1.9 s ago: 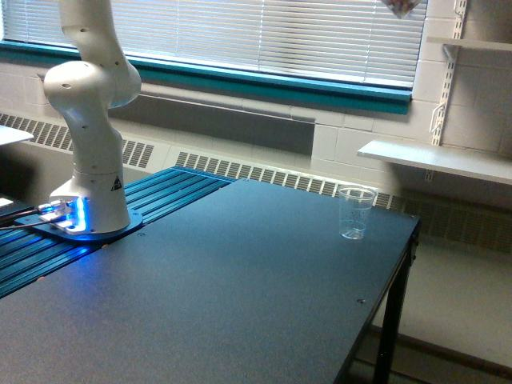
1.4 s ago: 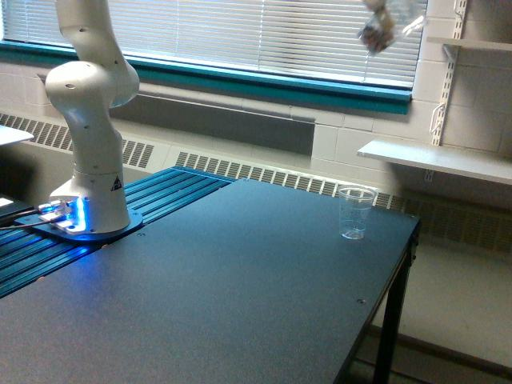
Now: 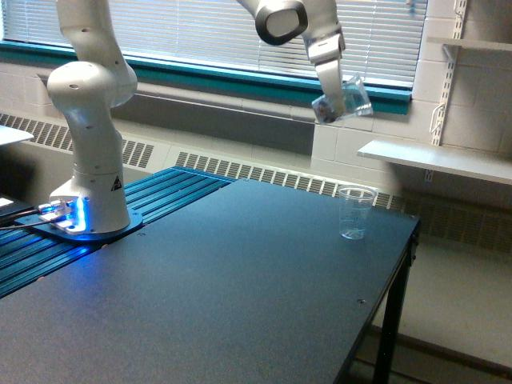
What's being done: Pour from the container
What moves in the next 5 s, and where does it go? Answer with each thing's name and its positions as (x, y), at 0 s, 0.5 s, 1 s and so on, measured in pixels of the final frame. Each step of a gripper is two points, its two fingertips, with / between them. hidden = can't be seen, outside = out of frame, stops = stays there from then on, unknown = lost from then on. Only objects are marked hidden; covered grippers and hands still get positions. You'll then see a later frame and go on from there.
clear plastic cup: (344, 101) (336, 122) (330, 141) (332, 152) (338, 149) (344, 152) (342, 156) (336, 157) (347, 150) stops
small wrapped candies: (326, 110) (320, 130) (316, 147) (318, 157) (324, 153) (330, 155) (329, 160) (324, 160) (335, 153) stops
gripper: (341, 103)/(341, 102) (328, 132)/(328, 131) (325, 146)/(325, 145) (322, 162)/(322, 161) (337, 150)/(337, 148) (341, 153)/(342, 152) (339, 160)/(339, 158) (332, 159)/(333, 158) (342, 152)/(343, 151) stops

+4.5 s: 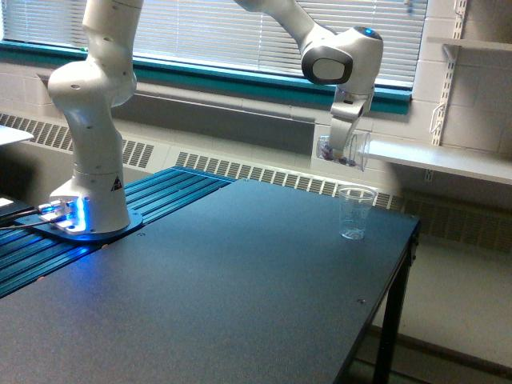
clear plastic cup: (344, 149) (344, 148) (343, 155) (334, 156) (332, 151) stops
small wrapped candies: (333, 153) (333, 153) (332, 158) (326, 160) (324, 154) (323, 150) (323, 149) (326, 153) (332, 159) (337, 166) (343, 182)
gripper: (340, 151)/(341, 150) (340, 151)/(340, 149) (341, 155)/(342, 154) (329, 159)/(331, 158) (327, 151)/(329, 150) stops

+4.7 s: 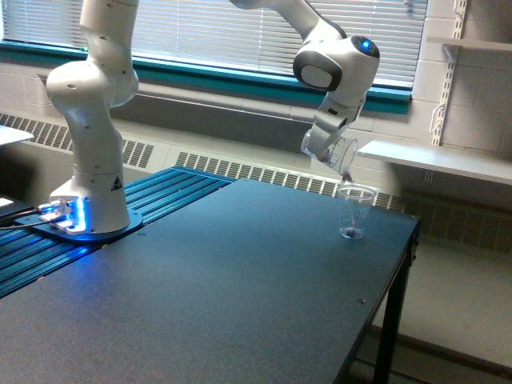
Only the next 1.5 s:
clear plastic cup: (330, 150) (333, 147) (336, 144) (338, 142)
small wrapped candies: (339, 169) (346, 191) (353, 214) (358, 227)

